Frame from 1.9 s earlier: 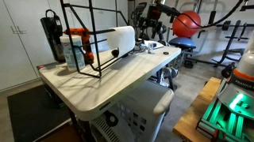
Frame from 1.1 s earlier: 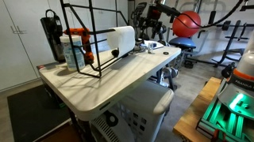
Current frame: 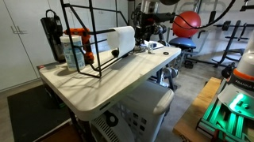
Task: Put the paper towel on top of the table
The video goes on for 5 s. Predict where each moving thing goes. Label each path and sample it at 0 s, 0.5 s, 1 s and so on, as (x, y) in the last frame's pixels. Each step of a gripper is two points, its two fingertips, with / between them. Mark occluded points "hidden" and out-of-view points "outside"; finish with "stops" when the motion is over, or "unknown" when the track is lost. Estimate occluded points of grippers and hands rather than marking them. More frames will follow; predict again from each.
gripper: (148, 41)/(139, 45) (137, 41)/(128, 46) (136, 41)/(127, 46) (134, 42)/(124, 47) (129, 47)/(120, 52) (127, 48)/(117, 52) (129, 47)/(119, 52) (130, 45)/(119, 50) (130, 42)/(122, 47) (128, 44)/(126, 46) (129, 43)/(129, 43)

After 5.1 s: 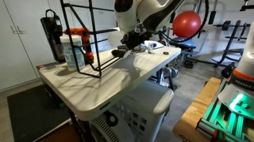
white paper towel: (123, 41) (130, 41) (137, 41) (144, 42) (148, 41) (150, 42) (151, 43) (150, 45) (149, 51) (149, 58) (149, 59)
gripper: (131, 43)/(131, 43) (146, 40)/(145, 41) (152, 41)/(152, 42) (162, 41)/(162, 41) (167, 39)/(167, 39) (168, 40)/(168, 40) (169, 40)/(169, 40) (166, 44)/(166, 44) (170, 52)/(170, 52) (170, 52)/(170, 52) (162, 51)/(162, 51)

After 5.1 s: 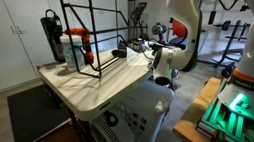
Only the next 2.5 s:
gripper: (160, 50)/(160, 50) (152, 48)/(158, 49) (143, 47)/(154, 52) (140, 46)/(150, 54) (142, 40)/(150, 51) (149, 34)/(153, 44)

